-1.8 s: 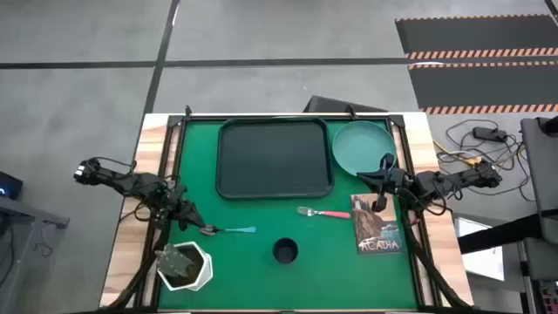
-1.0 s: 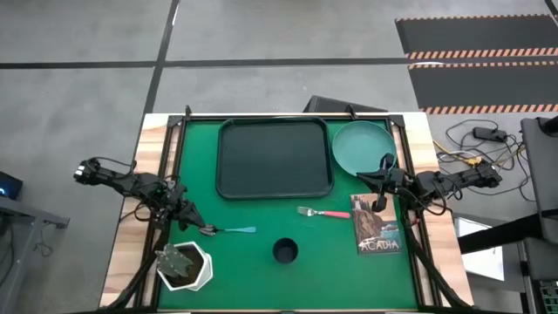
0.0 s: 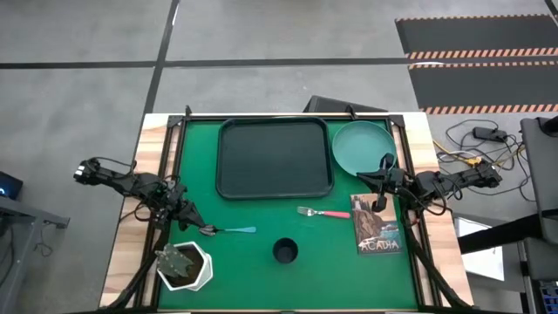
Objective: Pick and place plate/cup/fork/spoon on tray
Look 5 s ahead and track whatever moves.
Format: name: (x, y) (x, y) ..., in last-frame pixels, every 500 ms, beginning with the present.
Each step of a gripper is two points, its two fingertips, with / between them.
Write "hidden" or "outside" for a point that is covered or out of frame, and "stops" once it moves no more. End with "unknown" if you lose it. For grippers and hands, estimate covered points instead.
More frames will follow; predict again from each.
robot's left gripper: (206, 229)/(206, 229) (206, 229)/(206, 229) (206, 229)/(206, 229) (206, 229)/(206, 229) (210, 221)/(210, 221) (205, 216)/(205, 216) (190, 197)/(190, 197) (207, 194)/(207, 194) (240, 203)/(240, 203) (281, 199)/(281, 200) (307, 184)/(307, 184)
robot's right gripper: (355, 177)/(356, 177) (355, 177)/(356, 177) (355, 177)/(355, 177) (356, 176)/(356, 176) (359, 173)/(359, 173) (359, 173)/(359, 173) (360, 175)/(360, 175) (367, 175)/(367, 175) (373, 177)/(373, 177) (378, 180)/(378, 180) (379, 180)/(379, 180)

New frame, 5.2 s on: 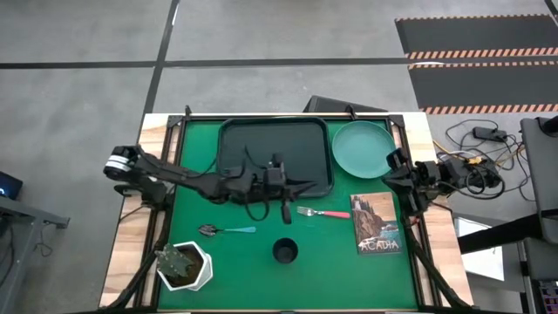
robot's left gripper: (316, 181)/(316, 181) (338, 179)/(338, 179) (353, 182)/(353, 182) (354, 172)/(354, 172) (362, 165)/(362, 165) (359, 164)/(359, 164) (346, 170)/(347, 173) (349, 166)/(349, 176) (346, 167)/(347, 176) (346, 165)/(346, 174) (344, 169)/(343, 171)
robot's right gripper: (381, 182)/(381, 182) (396, 189)/(396, 189) (395, 190)/(395, 189) (394, 190)/(394, 189) (394, 189)/(394, 189) (391, 189)/(391, 189) stops

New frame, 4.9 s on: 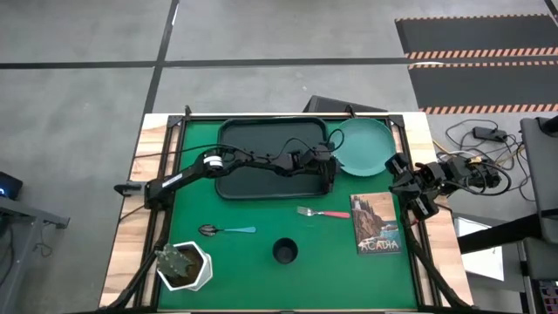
teal round plate: (363, 147) (350, 137) (351, 142) (356, 155) (361, 163) (362, 163) (360, 163) stops
black rectangular tray: (274, 159) (266, 171) stops
robot's left gripper: (343, 168)/(343, 171) (346, 168)/(346, 168) (354, 164)/(354, 164) (353, 157)/(353, 158) (347, 173)/(347, 173) (350, 177)/(349, 186) (347, 180)/(346, 190) (351, 178)/(351, 189) (347, 185)/(346, 196) (344, 182)/(343, 192) (343, 184)/(343, 189)

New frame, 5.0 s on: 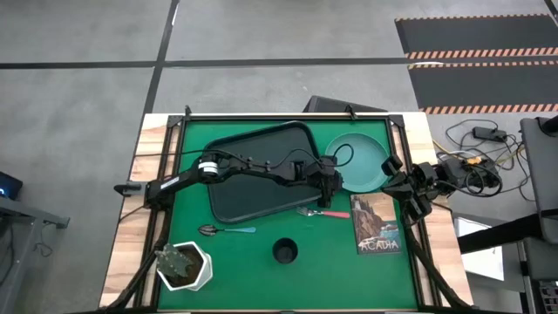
teal round plate: (357, 162) (354, 158) (352, 154) (327, 153) (289, 154) (250, 156) (238, 159) (233, 162) stops
robot's left gripper: (343, 184)/(343, 189) (342, 186)/(342, 189) (348, 185)/(348, 185) (351, 177)/(351, 177) (312, 179)/(312, 179) (269, 180)/(269, 180) (257, 185)/(257, 185) (256, 186)/(256, 187) (256, 186)/(258, 188) (266, 186)/(268, 189) (267, 185)/(268, 188)
robot's right gripper: (379, 191)/(379, 191) (379, 192)/(379, 191) (379, 192)/(379, 192) (385, 191)/(385, 191) (391, 196)/(391, 196) (390, 196)/(390, 196) (390, 196)/(390, 196) (390, 196)/(390, 195) (390, 196)/(390, 195) (377, 191)/(377, 191) (348, 191)/(348, 191)

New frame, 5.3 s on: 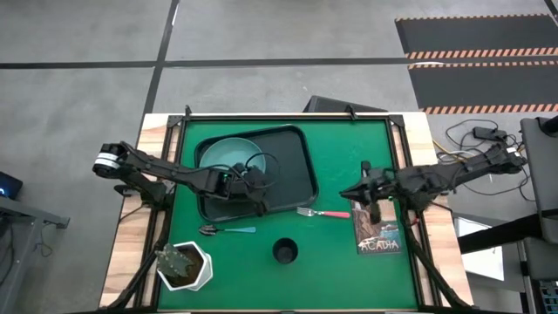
teal round plate: (232, 163) (232, 163) (232, 163) (232, 163) (233, 158) (235, 152) stops
black rectangular tray: (256, 174) (256, 174) (256, 174) (256, 173) (256, 167) (256, 159) stops
robot's left gripper: (265, 187)/(266, 190) (251, 209)/(253, 211) (235, 224)/(236, 227) (231, 225)/(232, 227) (223, 217)/(224, 220) (229, 203)/(230, 206) (259, 197)/(260, 200) (285, 186)/(286, 189) stops
robot's right gripper: (339, 195)/(339, 195) (334, 197)/(334, 197) (334, 197)/(334, 197) (334, 197)/(334, 197) (334, 197)/(334, 197) (334, 198)/(334, 198) (332, 203)/(332, 203) (325, 210)/(325, 204) (321, 216)/(322, 207) (319, 217)/(320, 211) (320, 215)/(320, 214)

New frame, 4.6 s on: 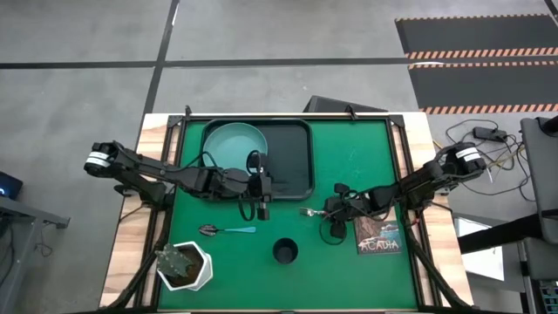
fork with pink handle: (325, 213) (326, 212) (331, 206) (325, 195) (319, 184) (312, 183) (306, 182) (303, 181) (301, 179) (298, 179) (291, 175)
robot's left gripper: (288, 183)/(289, 187) (288, 183)/(289, 187) (288, 184)/(289, 187) (298, 182)/(298, 186) (306, 188)/(307, 192) (306, 181)/(308, 195) (311, 181)/(314, 195) (312, 182)/(312, 185) (312, 178)/(313, 183) (310, 180)/(310, 181) (294, 176)/(295, 177)
robot's right gripper: (319, 216)/(320, 212) (319, 215)/(320, 213) (323, 207)/(323, 205) (328, 189)/(329, 187) (319, 184)/(319, 182) (311, 183)/(312, 181) (305, 181)/(305, 179) (305, 179)/(306, 177) (305, 180)/(306, 179) (307, 177)/(307, 176) (327, 178)/(329, 172)

